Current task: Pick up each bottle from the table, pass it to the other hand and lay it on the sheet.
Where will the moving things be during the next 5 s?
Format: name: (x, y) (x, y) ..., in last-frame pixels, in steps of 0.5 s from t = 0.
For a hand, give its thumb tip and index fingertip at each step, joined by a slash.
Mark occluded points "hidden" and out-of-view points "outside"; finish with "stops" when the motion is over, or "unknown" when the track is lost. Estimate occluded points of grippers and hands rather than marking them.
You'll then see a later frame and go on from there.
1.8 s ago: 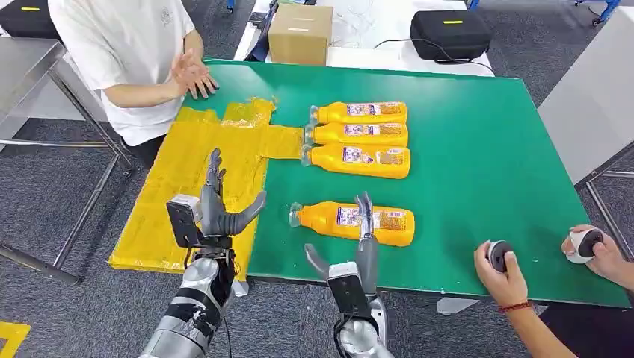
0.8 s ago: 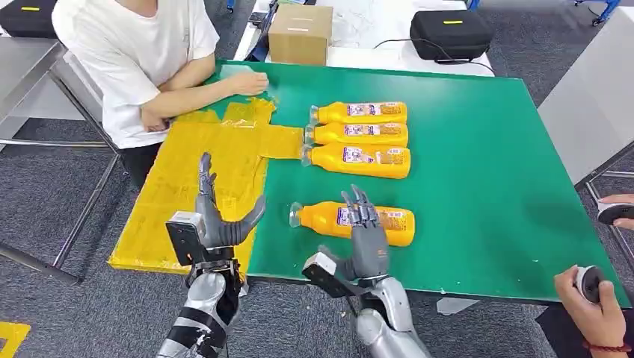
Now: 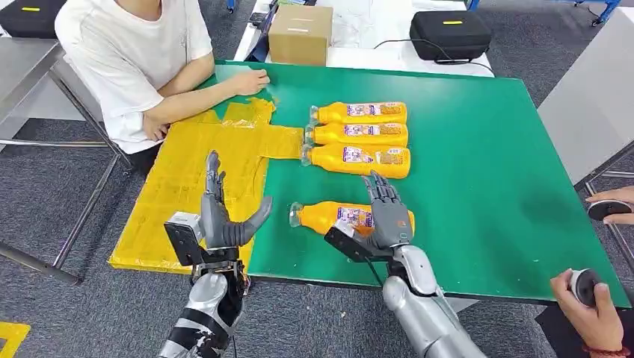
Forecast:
orange detergent bottle: (355, 222) (356, 208) (357, 204) (358, 202) (360, 199) (355, 206) (341, 206) (318, 203) (282, 223) (270, 228) (263, 233)
left robot hand: (269, 198)/(215, 151) (268, 199)/(216, 156) (266, 198)/(215, 157) (265, 196)/(213, 157) (266, 192)/(214, 152) (279, 207)/(242, 175) (312, 250)/(289, 184) (318, 257)/(288, 184) (309, 251)/(287, 187) (301, 247)/(286, 188) (287, 254)/(278, 201)
right robot hand: (342, 227)/(363, 176) (359, 223)/(368, 180) (370, 222)/(377, 185) (380, 223)/(386, 189) (384, 223)/(390, 191) (357, 250)/(378, 216) (338, 256)/(368, 220) (324, 259)/(344, 211) (307, 274)/(309, 215) (301, 277)/(297, 216) (291, 285)/(292, 210)
human hand (person in white shirt) on the left: (258, 71)/(268, 76) (257, 63)/(267, 69) (232, 43)/(243, 41) (201, 20)/(214, 8) (177, 13)/(194, 0) (136, 20)/(144, 0) (107, 27)/(114, 1) (95, 32)/(99, 2) (92, 35)/(94, 5) (90, 32)/(94, 2) (105, 16)/(112, 3)
human hand (operator with red bracelet) on the left: (600, 285)/(571, 270) (597, 285)/(569, 270) (595, 285)/(567, 270) (594, 285)/(566, 270) (608, 309)/(578, 289) outside outside outside outside outside outside
human hand (operator with red bracelet) on the right: (605, 220)/(587, 199) (627, 221)/(611, 200) (625, 224)/(614, 203) (618, 226)/(611, 206) outside outside outside outside outside outside outside

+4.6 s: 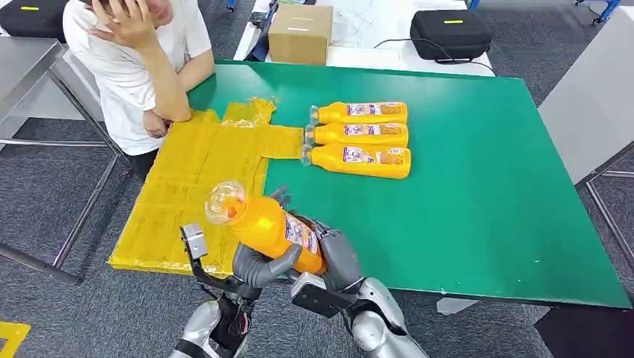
orange detergent bottle: (269, 228) (262, 234) (262, 230) (245, 203) (220, 179) (214, 180) (215, 190) (217, 196) (221, 199) (224, 201) (215, 165)
orange detergent bottle: (359, 159) (359, 159) (359, 159) (359, 159) (359, 159) (359, 159) (362, 172) (365, 193) (365, 214) (365, 226) (365, 226)
left robot hand: (299, 246)/(285, 188) (283, 256)/(276, 204) (285, 253)/(279, 202) (261, 226)/(246, 178) (234, 200)/(224, 155) (226, 197)/(229, 158) (225, 204)/(232, 171) (235, 210)/(241, 173) (253, 215)/(256, 167) (273, 206)/(271, 152) (265, 165)/(241, 109)
right robot hand: (300, 277)/(296, 216) (288, 287)/(291, 209) (289, 282)/(293, 211) (315, 267)/(320, 206) (338, 257)/(340, 203) (336, 258)/(337, 205) (334, 260)/(334, 209) (339, 257)/(341, 208) (345, 253)/(351, 203) (348, 248)/(358, 196) (345, 245)/(360, 191)
human hand (person in white shirt) on the left: (90, 32)/(94, 1) (109, 12)/(116, 4) (134, 9)/(143, 1) (182, 12)/(193, 9) (208, 52)/(219, 56) (270, 105)/(287, 105) (330, 159)/(355, 157) (307, 156)/(331, 159) (250, 111)/(265, 119) (202, 135)/(202, 150) (182, 149)/(172, 164)
human hand (person in white shirt) on the right: (144, 128)/(151, 136) (145, 129)/(151, 137) (145, 129)/(151, 138) (146, 130)/(152, 139) (147, 131)/(153, 139) (151, 127)/(157, 136) (157, 126)/(161, 133) (157, 127)/(161, 133) (153, 127)/(160, 133) (153, 125)/(159, 134) (153, 121)/(159, 132)
human hand (operator with red bracelet) on the left: outside outside outside (564, 336)/(533, 330) (532, 313)/(504, 304) (500, 298)/(473, 291) (501, 300)/(469, 297) (539, 304)/(504, 296) (593, 308)/(557, 290) outside outside

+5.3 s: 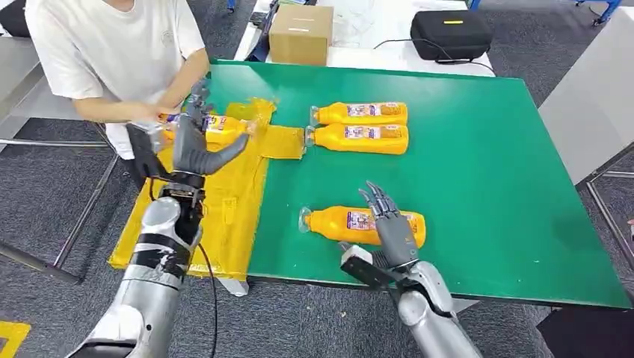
orange detergent bottle: (365, 226) (365, 226) (361, 223) (358, 220) (353, 218) (347, 217) (335, 225) (330, 223) (322, 210) (261, 215) (204, 225)
left robot hand: (247, 136)/(205, 79) (216, 185)/(175, 125) (225, 194)/(182, 133) (232, 199)/(188, 136) (237, 196)/(195, 132) (240, 196)/(199, 133) (242, 196)/(203, 132) (220, 203)/(179, 147) (232, 244)/(207, 183) (271, 276)/(254, 199) (265, 266)/(250, 190)
right robot hand: (343, 244)/(361, 190) (381, 244)/(400, 204) (383, 240)/(399, 199) (382, 236)/(396, 195) (378, 232)/(391, 192) (379, 236)/(381, 202) (371, 243)/(369, 212) (357, 263)/(366, 220) (338, 261)/(362, 216) (302, 268)/(308, 211) (263, 283)/(256, 216)
human hand (person in white shirt) on the left: (176, 112)/(166, 123) (170, 103)/(166, 125) (200, 65)/(207, 75) (219, 43)/(232, 46) (222, 46)/(234, 50) (217, 57)/(228, 62) (215, 61)/(224, 66) stops
human hand (person in white shirt) on the right: (152, 118)/(157, 129) (151, 116)/(157, 128) (151, 118)/(158, 131) (151, 119)/(158, 133) (151, 119)/(157, 133) (142, 123)/(152, 135) stops
human hand (operator with red bracelet) on the right: outside (631, 244)/(617, 222) (612, 254)/(592, 232) (598, 263)/(575, 241) (591, 271)/(573, 249) (609, 278)/(585, 260) (627, 268)/(600, 253) outside outside outside outside

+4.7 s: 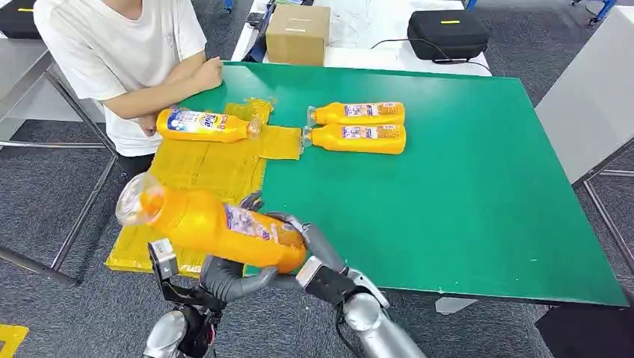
orange detergent bottle: (216, 226) (196, 225) (193, 225) (180, 211) (184, 201) (199, 194) (215, 188) (222, 188) (223, 194) (222, 195) (211, 176)
orange detergent bottle: (357, 137) (357, 137) (357, 137) (357, 137) (360, 146) (366, 161) (371, 176) (370, 194) (363, 215) (358, 231) (358, 231)
left robot hand: (274, 270)/(259, 194) (260, 263)/(244, 187) (257, 261)/(248, 194) (237, 242)/(224, 193) (225, 230)/(213, 188) (218, 223)/(210, 181) (211, 216)/(208, 173) (212, 205)/(210, 158) (219, 192)/(215, 138) (222, 183)/(213, 125) (207, 187)/(182, 135)
right robot hand: (277, 280)/(267, 215) (253, 285)/(249, 218) (250, 284)/(245, 217) (259, 325)/(260, 255) (272, 335)/(273, 265) (287, 324)/(285, 258) (303, 314)/(297, 250) (313, 308)/(303, 246) (320, 304)/(307, 243) (329, 297)/(316, 236) (346, 277)/(346, 217)
human hand (person in white shirt) on the left: (214, 60)/(223, 64) (214, 60)/(223, 64) (214, 60)/(223, 64) (213, 60)/(222, 64) (239, 83)/(251, 87) (283, 124)/(300, 125) (326, 164)/(348, 164) (325, 159)/(347, 157) (293, 123)/(313, 121) (257, 99)/(273, 99) (205, 121)/(212, 132)
human hand (operator with red bracelet) on the left: outside outside outside outside outside outside (485, 299)/(458, 302) (506, 289)/(475, 290) (540, 274)/(503, 271) (567, 261)/(525, 255) outside

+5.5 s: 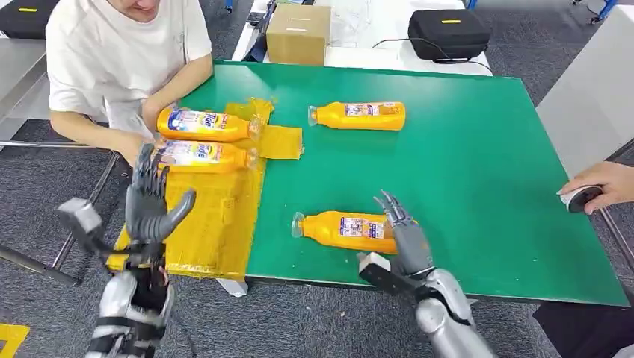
orange detergent bottle: (358, 231) (354, 223) (349, 216) (349, 215) (342, 212) (333, 208) (269, 226) (206, 245) (208, 244) (212, 243) (211, 221)
left robot hand: (192, 192)/(151, 145) (202, 213)/(156, 161) (217, 225)/(177, 166) (227, 234)/(191, 168) (231, 250)/(199, 183) (234, 268)/(206, 202) (244, 267)/(218, 197) (254, 265)/(231, 192) (243, 262)/(229, 204) (243, 261)/(230, 212) (248, 236)/(229, 196)
right robot hand: (363, 256)/(375, 198) (376, 237)/(384, 194) (381, 234)/(385, 199) (383, 234)/(387, 202) (370, 244)/(383, 204) (354, 255)/(377, 208) (306, 272)/(316, 218) (258, 289)/(255, 227) (250, 293)/(254, 230) (252, 294)/(257, 227) (291, 264)/(295, 203)
human hand (person in white shirt) on the left: (154, 143)/(151, 165) (161, 134)/(162, 153) (178, 78)/(182, 90) (189, 79)/(196, 85) (192, 83)/(200, 88) (193, 84)/(202, 89) (191, 83)/(200, 88) stops
human hand (operator with red bracelet) on the right: (586, 210)/(559, 193) (579, 221)/(558, 204) (571, 219)/(553, 202) (584, 204)/(562, 194) (606, 238)/(584, 225) (628, 284)/(609, 267) outside outside (629, 336)/(614, 315) (628, 295)/(609, 303) (614, 243)/(592, 263)

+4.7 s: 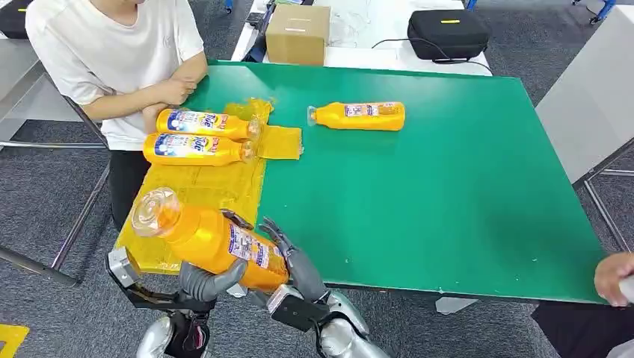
orange detergent bottle: (213, 242) (208, 207) (211, 186) (229, 186) (228, 195) (223, 199) (230, 202) (239, 207) (234, 204) (195, 179) (185, 173)
orange detergent bottle: (358, 116) (358, 116) (358, 116) (358, 116) (374, 167) (360, 219) (353, 234) stops
left robot hand: (244, 262)/(228, 212) (242, 221)/(210, 184) (235, 200)/(197, 166) (236, 202)/(236, 164) (232, 211)/(241, 175) (233, 216)/(242, 177) (244, 226)/(252, 175) (260, 233)/(269, 178) (258, 177)/(229, 117) (196, 152)/(118, 98) (188, 161)/(105, 112)
right robot hand: (255, 293)/(260, 225) (322, 257)/(330, 196) (368, 245)/(383, 184) (368, 245)/(382, 183) (369, 245)/(382, 183) (368, 244)/(381, 180) (367, 242)/(379, 178) (367, 241)/(379, 176) (356, 242)/(377, 178) (351, 249)/(374, 192) (359, 250)/(380, 202)
human hand (person in white shirt) on the left: (188, 81)/(196, 86) (208, 68)/(218, 74) (263, 66)/(278, 69) (329, 107)/(349, 103) (353, 164)/(375, 163) (334, 215)/(358, 215) (292, 203)/(306, 208) (187, 182)/(183, 195) (170, 192)/(163, 208) (143, 171)/(136, 183) (120, 163)/(108, 174)
human hand (operator with red bracelet) on the left: outside outside (555, 308)/(521, 310) (500, 295)/(472, 300) (508, 302)/(474, 307) (568, 297)/(529, 296) (602, 296)/(559, 291) outside outside outside outside
human hand (operator with red bracelet) on the right: (628, 267)/(606, 295) (620, 243)/(599, 261) (628, 241)/(609, 255) (629, 236)/(610, 251) (628, 237)/(608, 253) (626, 237)/(607, 256) (622, 235)/(603, 253) (615, 231)/(601, 247) (609, 215)/(588, 203) (599, 219)/(575, 199) (582, 230)/(560, 211)

